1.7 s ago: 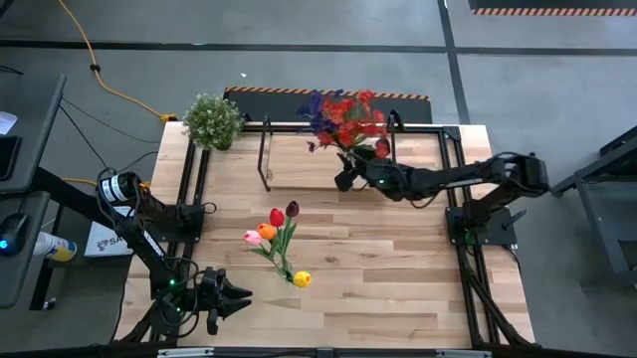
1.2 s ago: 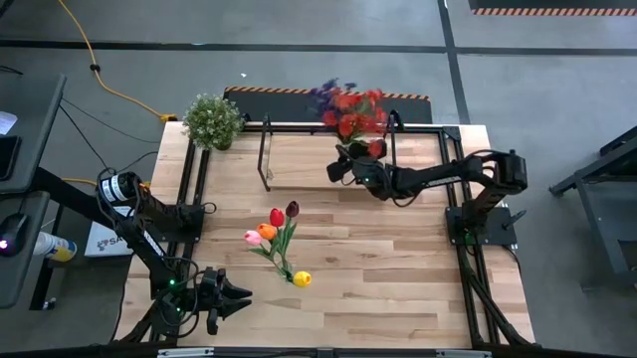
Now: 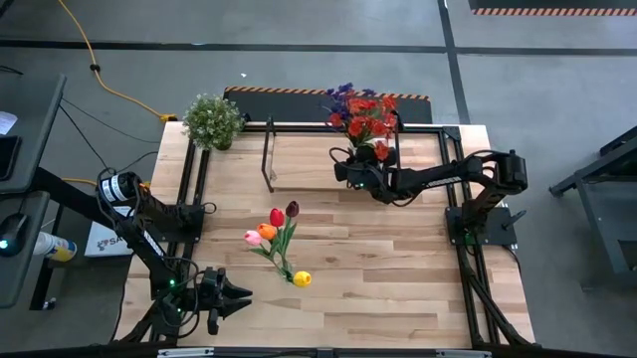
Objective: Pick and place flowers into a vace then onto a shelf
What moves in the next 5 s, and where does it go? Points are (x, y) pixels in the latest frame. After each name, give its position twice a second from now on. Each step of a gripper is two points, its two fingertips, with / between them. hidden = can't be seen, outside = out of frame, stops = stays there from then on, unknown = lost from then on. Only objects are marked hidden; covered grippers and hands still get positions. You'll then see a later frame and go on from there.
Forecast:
robot's right gripper: (351, 148)/(360, 145) (352, 150)/(362, 147) (348, 155)/(360, 151) (345, 158)/(356, 153) (343, 160)/(355, 155) (342, 164)/(354, 158) (343, 165)/(354, 159) (341, 168)/(353, 161) (345, 170)/(356, 162) stops

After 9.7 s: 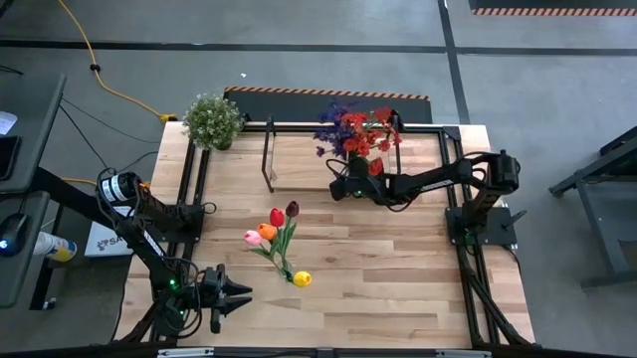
glass vase with red and purple flowers: (354, 138) (347, 134) (346, 133) stops
robot's right gripper: (338, 178)/(351, 171) (337, 167)/(350, 160) (336, 167)/(348, 159) (333, 169)/(346, 160) stops

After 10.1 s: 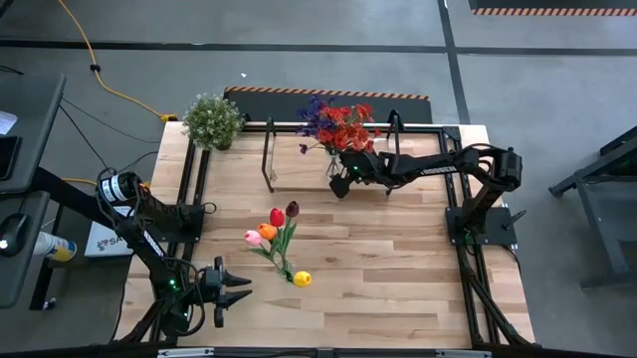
robot's left gripper: (252, 282)/(252, 292) (252, 282)/(252, 292) (252, 282)/(252, 292) (252, 286)/(252, 296) (262, 288)/(263, 298) (274, 287)/(276, 296) (274, 287)/(275, 296) (274, 286)/(275, 295) (271, 280)/(274, 289) (269, 276)/(272, 284) (275, 270)/(278, 277)
robot's right gripper: (332, 177)/(345, 164) (341, 179)/(354, 166) (352, 192)/(364, 177) (363, 215)/(369, 196) (368, 227)/(364, 203) (372, 237)/(366, 212) stops

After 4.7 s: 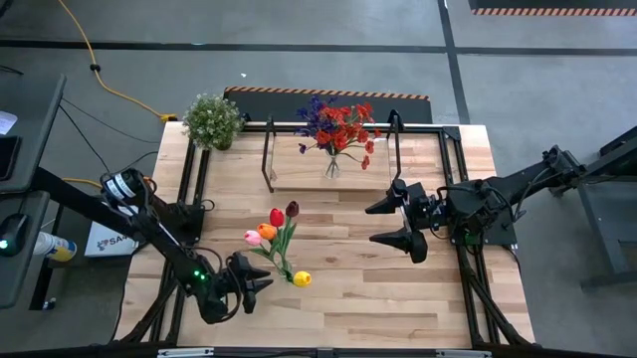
glass vase with colorful tulips: (279, 245) (279, 245) (279, 245) (279, 245) (279, 245) (279, 242) (279, 239) (279, 236) (280, 233) stops
robot's left gripper: (271, 274)/(274, 281) (274, 275)/(277, 282) (274, 282)/(277, 289) (275, 281)/(279, 288) (274, 282)/(281, 298) (278, 268)/(284, 290) (278, 254)/(287, 276) (286, 246)/(295, 268) (290, 241)/(300, 262) stops

